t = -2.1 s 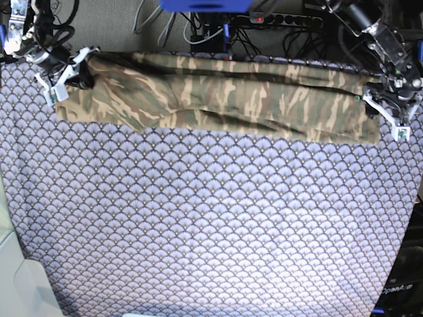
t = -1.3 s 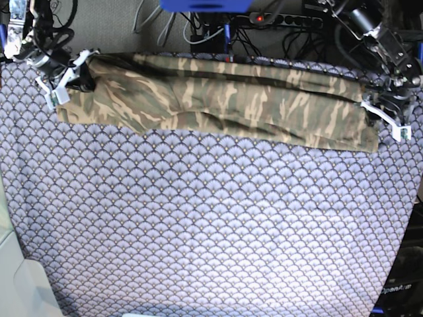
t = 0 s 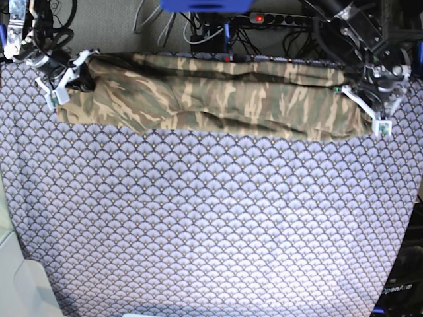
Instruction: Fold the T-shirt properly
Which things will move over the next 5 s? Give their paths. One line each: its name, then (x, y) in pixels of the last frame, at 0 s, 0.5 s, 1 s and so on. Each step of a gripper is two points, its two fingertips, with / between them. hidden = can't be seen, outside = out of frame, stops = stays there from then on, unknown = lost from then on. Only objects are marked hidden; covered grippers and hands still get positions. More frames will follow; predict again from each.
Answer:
camouflage T-shirt: (213, 97) (203, 97) (193, 96) (186, 97) (180, 97) (175, 97) (171, 96) (172, 96) (168, 95) stops
robot's left gripper: (363, 110)/(360, 110) (351, 136)/(348, 136) (278, 129)/(275, 127) (218, 126)/(216, 123) (188, 115)/(187, 112) (188, 112)/(186, 109) (176, 102)/(175, 99) (185, 107)/(183, 104) (169, 106)/(166, 100) (162, 122)/(151, 96) (209, 127)/(208, 127)

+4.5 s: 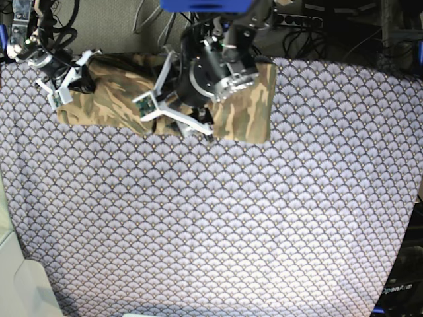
robot's left gripper: (165, 121)/(154, 96) (203, 127)/(203, 127) (242, 107)/(242, 107) (253, 124)/(253, 124) (257, 115)/(257, 115) (260, 126)/(260, 125) (270, 113)/(269, 113) (274, 108)/(274, 108) (281, 105)/(281, 105) stops
robot's right gripper: (95, 87)/(95, 88) (95, 89)/(94, 89) (87, 91)/(86, 91) (69, 96)/(63, 99) (65, 101)/(49, 106) (61, 101)/(46, 102) (62, 99)/(47, 98) (80, 97)/(65, 98) (90, 95)/(78, 97) (85, 94)/(84, 94) (95, 102)/(94, 103)

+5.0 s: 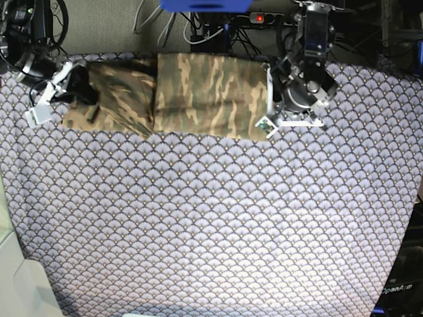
camouflage T-shirt: (172, 96) (179, 97) (185, 98) (197, 98) (210, 100) (219, 101) (223, 100) (227, 99) (228, 99) stops
robot's left gripper: (280, 103)/(279, 103) (280, 107)/(279, 106) (283, 114)/(283, 113) (296, 110)/(295, 110) (302, 112)/(302, 111) (315, 103)/(315, 103) (318, 99)/(318, 99) (349, 104)/(349, 104) (361, 101)/(361, 101) stops
robot's right gripper: (95, 102)/(94, 103) (104, 106)/(103, 107) (118, 107)/(116, 108) (139, 109)/(137, 111) (175, 123)/(173, 125) (213, 112)/(212, 114) (224, 116)/(223, 118) (250, 102)/(249, 104) (258, 102)/(257, 104) (266, 102)/(265, 105) (273, 99)/(267, 112)

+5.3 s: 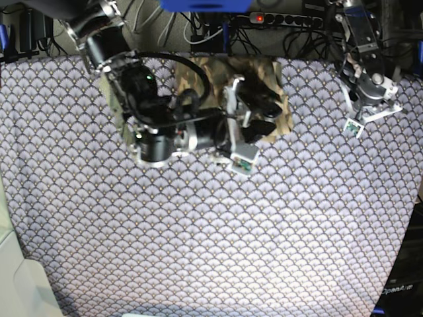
robot's left gripper: (361, 102)/(360, 102) (358, 102)/(358, 102) (346, 107)/(345, 107) (352, 107)/(351, 107) (363, 99)/(363, 98) (362, 100)/(362, 99) (362, 101)/(361, 100) (364, 107)/(364, 107) (366, 112)/(365, 112) (366, 111)/(365, 111) (365, 107)/(364, 106)
robot's right gripper: (276, 111)/(271, 125) (240, 108)/(239, 109) (249, 84)/(249, 85) (252, 85)/(252, 86) (271, 98)/(270, 99) (258, 116)/(257, 117) (247, 132)/(246, 133) (253, 111)/(253, 112) (254, 86)/(254, 87) (249, 101)/(248, 102) (217, 124)/(216, 125)

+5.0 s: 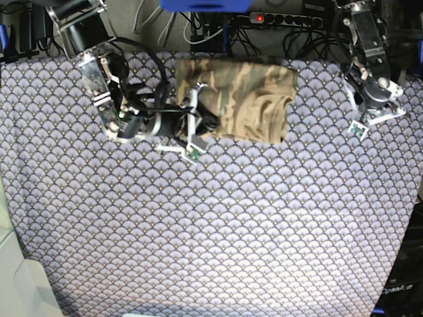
camouflage T-shirt: (234, 99) (234, 99) (234, 99) (234, 99) (233, 101) (230, 107) (219, 118) (209, 127) (208, 131) stops
robot's left gripper: (365, 107)/(364, 106) (358, 108)/(358, 108) (312, 82)/(312, 82) (294, 62)/(294, 62) (282, 71)/(281, 71) (276, 86)/(276, 85) (264, 114)/(263, 114) (258, 139)/(258, 139) (249, 156)/(249, 156) (226, 162)/(226, 162) (296, 182)/(296, 182)
robot's right gripper: (217, 124)/(216, 125) (189, 154)/(188, 156) (167, 149)/(166, 150) (168, 143)/(167, 144) (167, 139)/(167, 141) (167, 139)/(166, 141) (157, 142)/(156, 143) (140, 148)/(139, 149) (159, 121)/(158, 121) (170, 99)/(170, 100) (149, 113)/(149, 114)

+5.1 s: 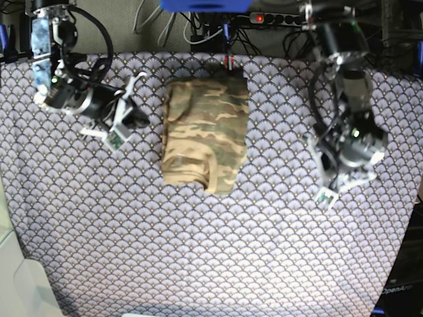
robot's left gripper: (321, 171)/(321, 171) (365, 106)/(365, 106) (382, 84)/(382, 84) (382, 79)/(382, 79) (382, 96)/(382, 96) (373, 97)/(373, 97) (373, 92)/(373, 92) (373, 93)/(372, 93) (376, 96)/(376, 96) (344, 60)/(344, 60) (304, 20)/(304, 20)
robot's right gripper: (148, 122)/(147, 123) (199, 161)/(198, 162) (238, 162)/(238, 163) (231, 159)/(230, 159) (220, 146)/(219, 147) (212, 109)/(211, 110) (228, 107)/(227, 108) (236, 91)/(236, 92) (199, 85)/(198, 86) (102, 53)/(101, 54) outside

